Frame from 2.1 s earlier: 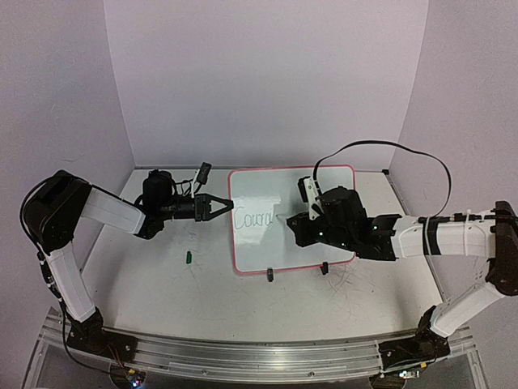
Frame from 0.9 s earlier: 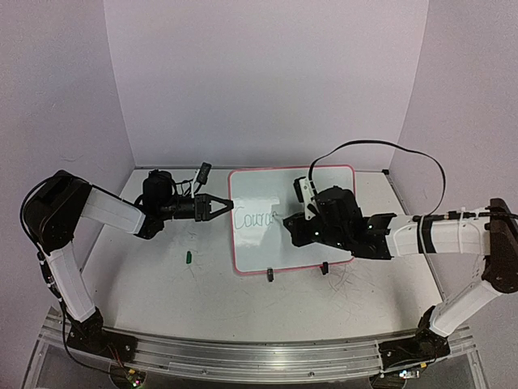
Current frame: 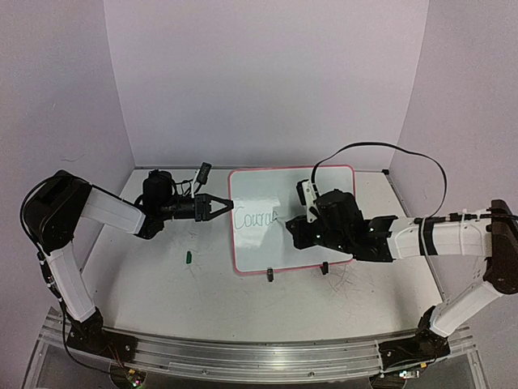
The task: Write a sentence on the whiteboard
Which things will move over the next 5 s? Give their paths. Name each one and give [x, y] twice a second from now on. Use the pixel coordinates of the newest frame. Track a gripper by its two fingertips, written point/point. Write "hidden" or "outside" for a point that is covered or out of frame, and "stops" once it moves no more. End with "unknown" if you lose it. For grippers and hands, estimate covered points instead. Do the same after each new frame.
white marker with green tip: [288, 224] [289, 217] [289, 220] [290, 229] [289, 237] [285, 235] [291, 228] [291, 225] [293, 225] [294, 223] [292, 220]
right gripper: [287, 222]/[286, 225] [287, 215]/[287, 218] [287, 218]/[287, 221] [288, 226]/[287, 230] [287, 234]/[286, 237] [284, 232]/[283, 236] [289, 225]/[288, 228] [289, 223]/[289, 226] [291, 222]/[290, 225] [293, 221]/[292, 224] [290, 217]/[289, 221]

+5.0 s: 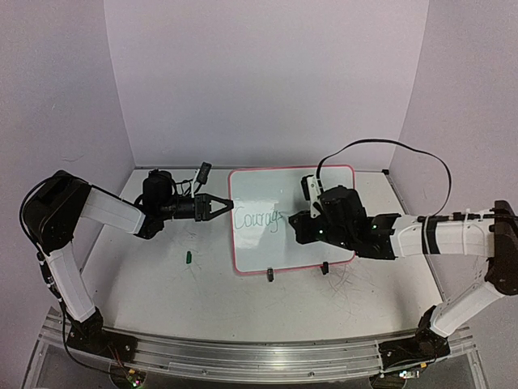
white marker with green tip: [291, 220] [291, 222] [293, 228] [309, 219] [327, 207] [323, 211] stops
right gripper: [290, 217]/[289, 220] [289, 219]/[288, 223] [292, 225]/[291, 228] [307, 218]/[307, 221] [325, 207]/[324, 211] [319, 210]/[319, 214] stops

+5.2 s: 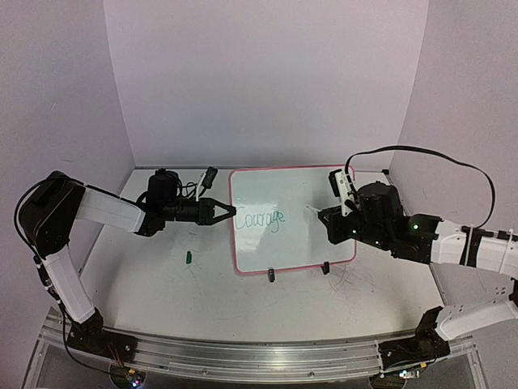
white marker with green tip: [322, 214] [311, 214] [306, 214] [305, 213] [305, 212] [304, 212] [304, 213] [304, 214] [303, 216] [303, 218] [303, 223]
right gripper: [319, 212]/[318, 216] [309, 213]/[308, 216] [303, 212]/[302, 215] [302, 212]/[302, 215] [302, 211]/[301, 214] [301, 211]/[301, 214] [302, 211]/[301, 215] [302, 213]/[301, 216] [301, 214]/[300, 217] [301, 216]/[300, 220] [302, 222]/[301, 225]

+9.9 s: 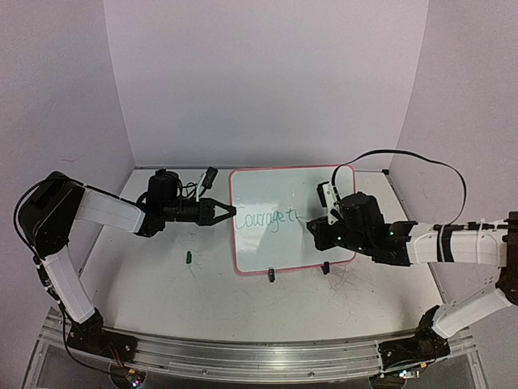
white marker with green tip: [309, 225] [313, 225] [313, 224] [310, 219] [314, 215] [323, 211] [323, 212] [320, 214] [319, 214] [318, 218] [319, 223]
right gripper: [308, 223]/[307, 226] [311, 223]/[310, 226] [310, 222]/[310, 225] [308, 217]/[307, 221] [312, 214]/[311, 217] [320, 210]/[319, 214] [321, 210]/[320, 214] [317, 212]/[316, 216] [316, 213]/[316, 216] [316, 216]/[315, 220] [316, 221]/[316, 225]

